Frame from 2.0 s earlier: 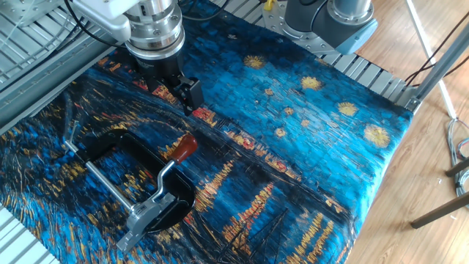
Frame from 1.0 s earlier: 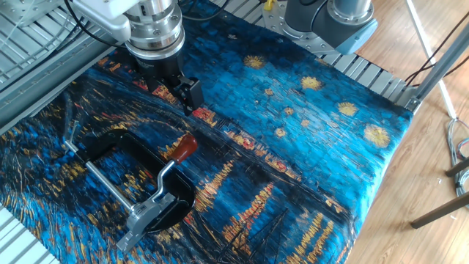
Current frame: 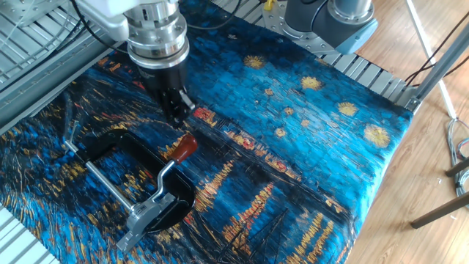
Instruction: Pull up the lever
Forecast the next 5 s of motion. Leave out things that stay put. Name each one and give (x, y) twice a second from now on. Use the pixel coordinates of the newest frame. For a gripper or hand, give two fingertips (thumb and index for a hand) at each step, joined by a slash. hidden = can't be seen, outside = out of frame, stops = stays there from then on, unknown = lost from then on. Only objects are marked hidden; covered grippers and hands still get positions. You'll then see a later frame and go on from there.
gripper: (176, 122)/(176, 122) (177, 132)/(176, 131) (178, 144)/(178, 143) (178, 145)/(178, 144) (179, 148)/(178, 147) (185, 150)/(185, 150) (172, 155)/(170, 154) (165, 166)/(160, 163) (166, 174)/(160, 171) (165, 177)/(158, 173) (163, 176)/(155, 172)

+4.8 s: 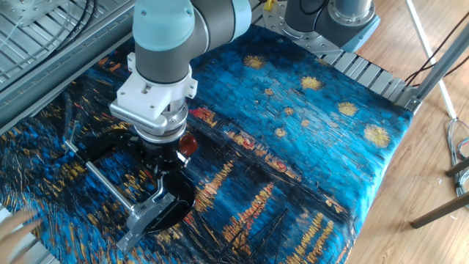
human hand: (26, 258)/(42, 221) (103, 216)/(122, 176) (110, 205)/(129, 169) (117, 193)/(136, 163) (119, 190)/(137, 161) stops
gripper: (163, 176)/(156, 173) (164, 178)/(154, 174) (163, 180)/(154, 176) (161, 180)/(152, 176) (167, 175)/(158, 171) (172, 168)/(164, 164) (173, 170)/(165, 166) (171, 171)/(164, 167) (175, 168)/(169, 164) (172, 164)/(166, 160) (172, 166)/(162, 161)

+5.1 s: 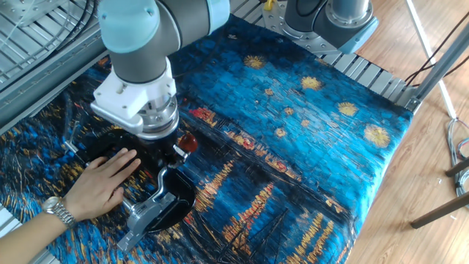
gripper: (172, 169)/(162, 164) (172, 172)/(163, 167) (170, 173)/(165, 170) (172, 171)/(166, 167) (171, 170)/(165, 167) (168, 165)/(165, 164) (178, 169)/(167, 163) (175, 165)/(164, 160) (175, 162)/(161, 156) (178, 159)/(165, 152) (180, 150)/(168, 144)

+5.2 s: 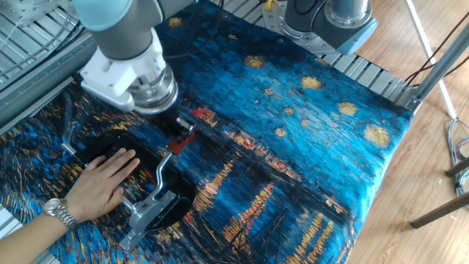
gripper: (183, 137)/(171, 132) (191, 121)/(180, 116) (195, 114)/(186, 109) (199, 123)/(190, 118) (201, 129)/(192, 124) (201, 133)/(193, 129) (194, 132)/(186, 127) (187, 134)/(178, 128) (190, 130)/(182, 125) (193, 132)/(185, 127) (191, 128)/(183, 123)

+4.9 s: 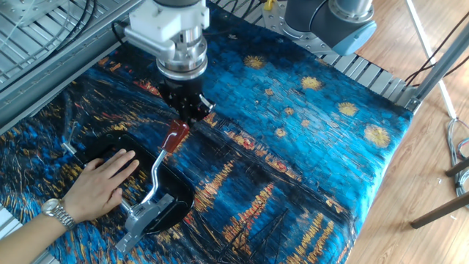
metal lever with red knob: (166, 153) (165, 153) (165, 153) (165, 153) (165, 153) (165, 153) (163, 153) (156, 155) (147, 158) (140, 160) (139, 161)
human hand: (120, 189)/(138, 161) (120, 189)/(138, 161) (120, 189)/(138, 161) (120, 189)/(138, 161) (120, 189)/(138, 161) (120, 189)/(138, 161) (121, 189)/(138, 162) (121, 189)/(138, 163) (122, 189)/(137, 164) (123, 188)/(137, 164) (124, 200)/(139, 168)
gripper: (191, 129)/(183, 125) (196, 124)/(187, 119) (207, 110)/(201, 107) (199, 119)/(196, 117) (193, 131)/(190, 128) (185, 135)/(182, 133) (178, 136)/(174, 134) (163, 140)/(159, 138) (159, 143)/(153, 140) (149, 144)/(145, 142) (154, 144)/(150, 142)

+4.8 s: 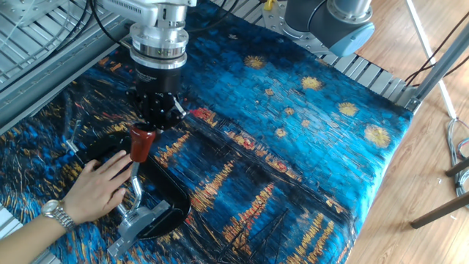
metal lever with red knob: (139, 161) (139, 161) (138, 158) (137, 158) (135, 158) (131, 160) (124, 163) (118, 165) stops
human hand: (125, 188)/(137, 165) (122, 219)/(141, 172) (125, 218)/(141, 169) stops
gripper: (151, 144)/(148, 142) (154, 144)/(150, 142) (155, 143)/(151, 141) (155, 145)/(151, 143) (151, 146)/(147, 144) (141, 151)/(137, 148) (135, 160)/(131, 158) (129, 169)/(124, 167) (141, 164)/(135, 161) (157, 144)/(156, 144) (168, 132)/(167, 131)

